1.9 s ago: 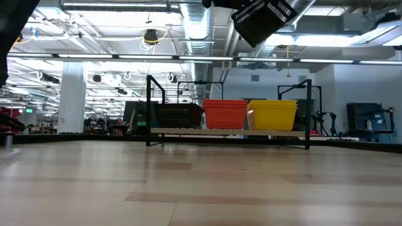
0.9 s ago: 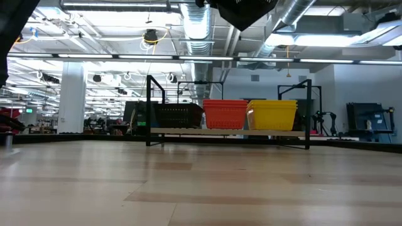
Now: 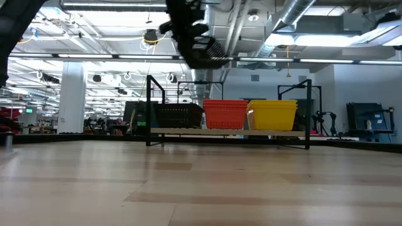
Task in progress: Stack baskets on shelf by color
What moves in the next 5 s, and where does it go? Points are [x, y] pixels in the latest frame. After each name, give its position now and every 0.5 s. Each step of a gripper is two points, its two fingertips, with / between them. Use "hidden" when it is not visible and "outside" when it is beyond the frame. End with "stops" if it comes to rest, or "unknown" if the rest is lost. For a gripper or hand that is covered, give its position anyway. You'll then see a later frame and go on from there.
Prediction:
black plastic basket: [205, 51] [188, 47] [178, 48] [172, 20] [179, 44] [185, 63] [185, 66] [183, 72] [188, 74] [187, 71] [190, 51]
robot's left gripper: [190, 50]/[190, 50] [175, 47]/[175, 47] [164, 49]/[165, 49] [176, 32]/[176, 32] [187, 61]/[188, 61] [174, 71]/[174, 71] [175, 77]/[175, 77] [171, 79]/[171, 78] [179, 86]/[179, 86] [181, 71]/[181, 71] [178, 57]/[178, 57]

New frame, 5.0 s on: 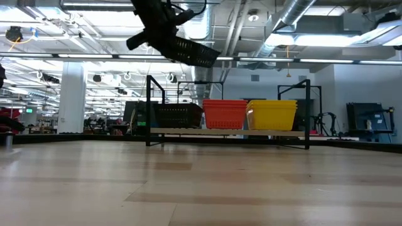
black plastic basket: [190, 51] [192, 65] [194, 78] [193, 86] [190, 88] [189, 93] [185, 102] [180, 111] stops
robot's left gripper: [178, 57]/[178, 57] [175, 67]/[175, 67] [179, 81]/[179, 81] [180, 87]/[180, 87] [176, 88]/[176, 88] [173, 87]/[179, 87] [179, 79]/[185, 79] [185, 62]/[190, 61] [158, 38]/[159, 38] [140, 35]/[140, 35] [130, 22]/[130, 22]
robot's right gripper: outside outside outside outside outside outside outside outside outside outside [190, 47]/[190, 48]

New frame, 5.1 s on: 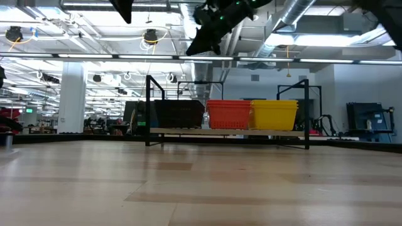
robot's left gripper: [129, 20]/[129, 20] [124, 15]/[124, 15] [125, 15]/[125, 15] [125, 15]/[125, 15] [125, 15]/[125, 15] [125, 15]/[125, 15] [125, 15]/[125, 15] [125, 16]/[125, 16] [125, 16]/[125, 16] [125, 16]/[125, 16] [121, 15]/[121, 15]
robot's right gripper: [186, 52]/[187, 52] [184, 84]/[186, 86] [191, 100]/[193, 102] [196, 105]/[198, 106] [195, 116]/[197, 117] [193, 115]/[193, 115] [190, 114]/[190, 114] [191, 115]/[192, 115] [191, 109]/[193, 107] [206, 68]/[207, 66] outside

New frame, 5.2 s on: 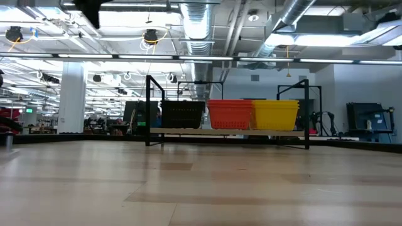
robot's left gripper: [99, 24]/[99, 24] [108, 42]/[108, 42] [110, 45]/[110, 45] [114, 39]/[114, 39] stops
robot's right gripper: outside outside outside [306, 13]/[306, 13] [275, 45]/[275, 45] [227, 76]/[227, 76] [209, 95]/[209, 95] [218, 101]/[218, 101] [217, 101]/[217, 101] [213, 99]/[213, 99] [227, 103]/[227, 103]

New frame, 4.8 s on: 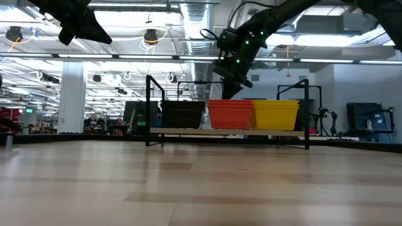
robot's right gripper: [221, 101]/[221, 101] [224, 108]/[224, 108] [216, 110]/[216, 110] [225, 87]/[225, 87] [221, 92]/[221, 92] [219, 112]/[219, 112] [217, 112]/[217, 112] [218, 112]/[218, 112] [214, 111]/[214, 111] [224, 112]/[224, 112] [231, 110]/[231, 110]

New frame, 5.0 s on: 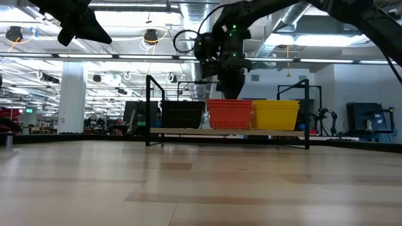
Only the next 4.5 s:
robot's right gripper: [231, 110]/[231, 110] [227, 68]/[227, 68] [265, 92]/[265, 92] [282, 102]/[282, 102] [282, 102]/[282, 102] [293, 102]/[293, 102] [299, 101]/[299, 101] [284, 94]/[284, 94] [267, 91]/[267, 91] [263, 104]/[263, 104]

